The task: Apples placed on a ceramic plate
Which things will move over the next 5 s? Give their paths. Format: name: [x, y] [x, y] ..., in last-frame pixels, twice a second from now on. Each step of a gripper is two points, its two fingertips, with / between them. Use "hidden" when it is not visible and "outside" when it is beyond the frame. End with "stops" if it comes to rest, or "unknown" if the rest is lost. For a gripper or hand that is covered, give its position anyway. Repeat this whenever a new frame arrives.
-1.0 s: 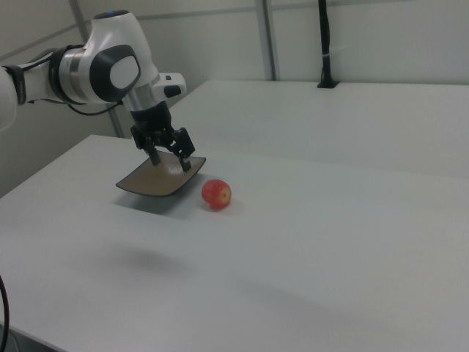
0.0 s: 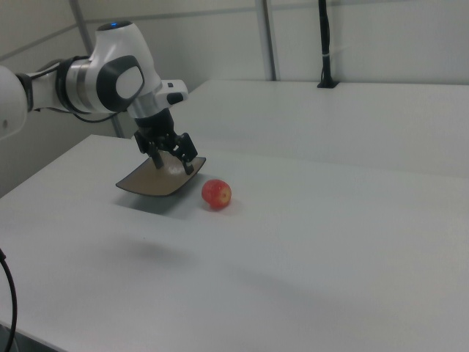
red apple: [216, 194] [216, 194] [216, 194] [216, 193] [217, 193] [196, 177] [171, 159] [167, 165] [163, 170] [160, 174] [160, 173]
gripper: [190, 173]/[162, 168] [213, 170]/[187, 164] [224, 181]/[199, 176] [227, 188]/[203, 183] [227, 193]/[207, 191] [220, 174]/[203, 171] [179, 160]/[162, 157] [175, 167]/[155, 165] [177, 165]/[154, 164] [162, 160]/[134, 162] [183, 154]/[152, 147]

